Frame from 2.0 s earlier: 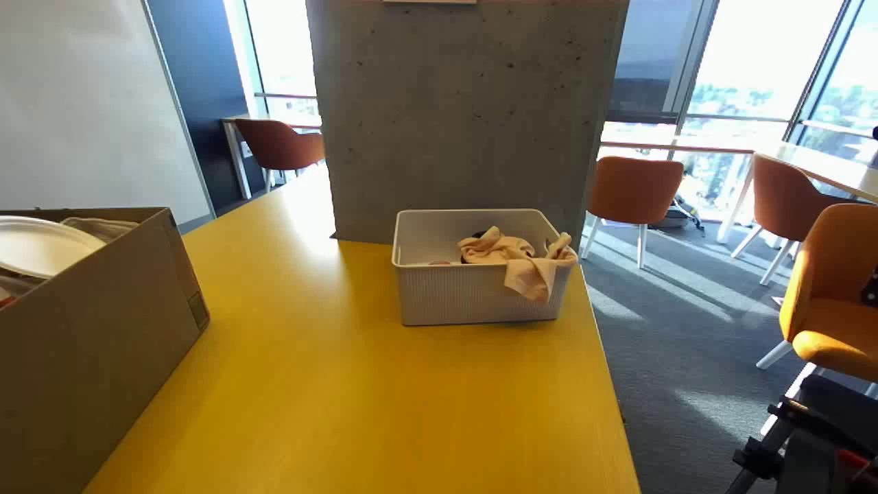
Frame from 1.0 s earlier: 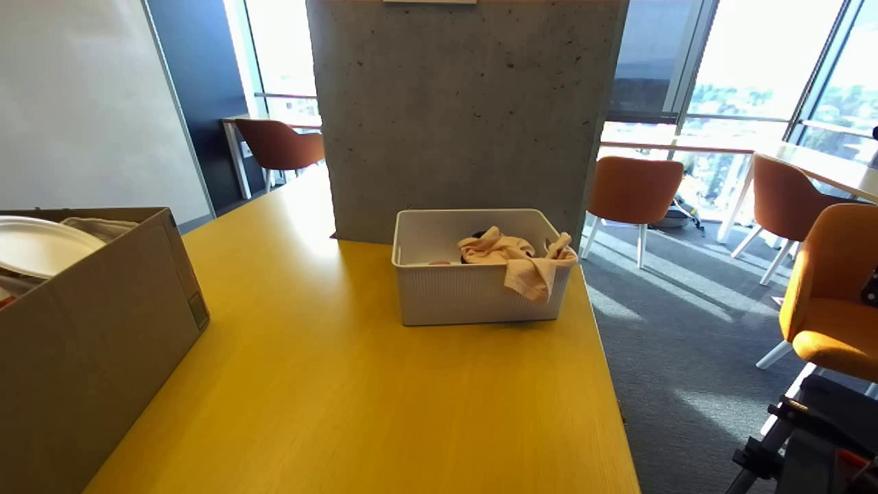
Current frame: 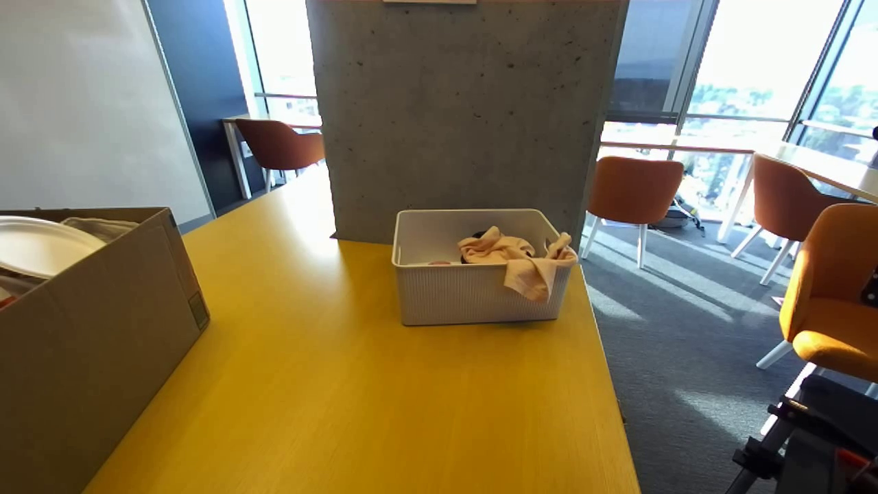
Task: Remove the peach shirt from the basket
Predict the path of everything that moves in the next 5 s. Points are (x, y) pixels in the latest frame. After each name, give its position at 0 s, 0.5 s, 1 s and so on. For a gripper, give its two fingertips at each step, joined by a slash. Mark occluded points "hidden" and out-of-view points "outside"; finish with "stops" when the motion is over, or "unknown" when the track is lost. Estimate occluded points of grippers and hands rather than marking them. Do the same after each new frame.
gripper: outside (775, 68)/(769, 82) (656, 123)/(653, 134) (604, 171)/(604, 181) (587, 207)/(587, 217) (584, 218)/(585, 228) (581, 215)/(582, 226) (560, 243)/(562, 258) (561, 230)/(564, 248) (573, 233)/(577, 251) (567, 236)/(573, 256)

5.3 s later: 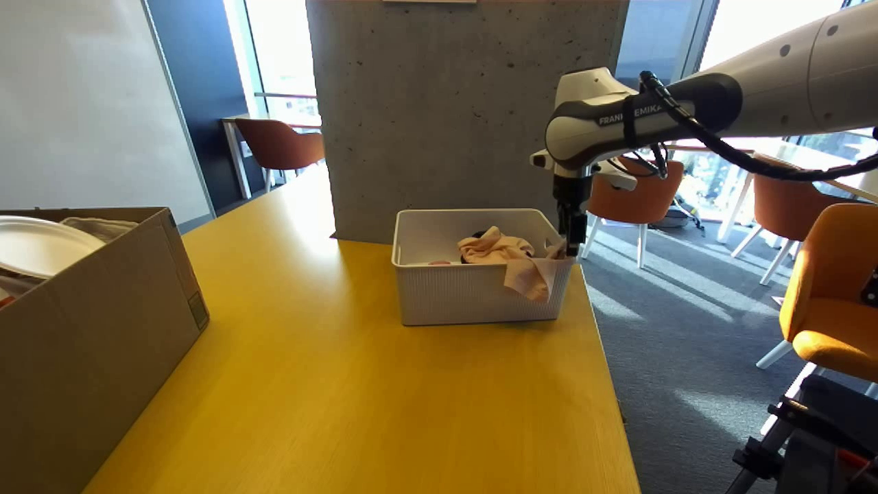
peach shirt: (517, 262) (517, 262) (517, 262) (517, 228) (517, 194) (432, 160) (342, 139) (298, 157) (362, 190) (425, 221) (482, 242)
gripper: (565, 235)/(572, 255) (558, 241)/(565, 259) (558, 255)/(560, 261) (560, 222)/(560, 223) (529, 121)/(529, 123) (444, 38)/(445, 41) outside outside outside outside (507, 13)/(502, 11)

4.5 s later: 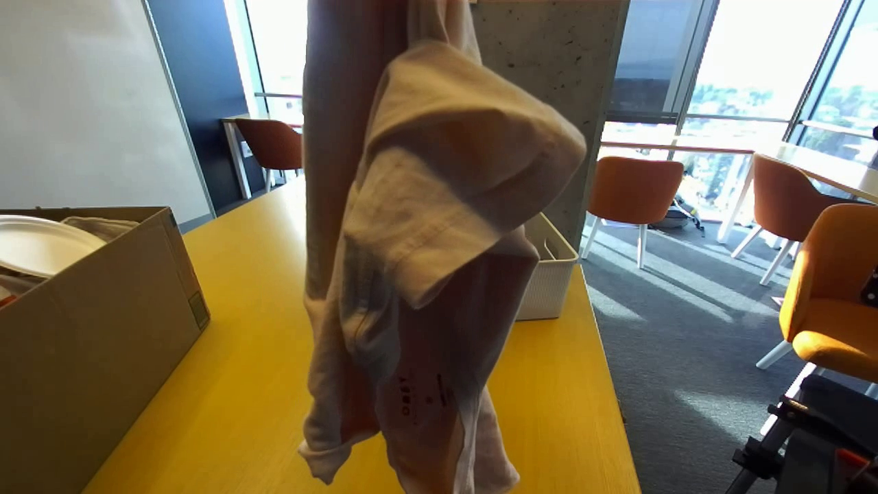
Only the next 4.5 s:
peach shirt: (421, 220) (478, 241) (518, 277) (534, 335) (551, 393) (546, 402) (529, 379) (524, 374) stops
gripper: outside (503, 3)/(498, 2) (566, 152)/(563, 152) (573, 255)/(572, 257) (560, 311)/(560, 313) (513, 311)/(513, 313) (462, 296)/(462, 299) (439, 294)/(440, 318) (440, 299)/(434, 336) (448, 308)/(433, 345)

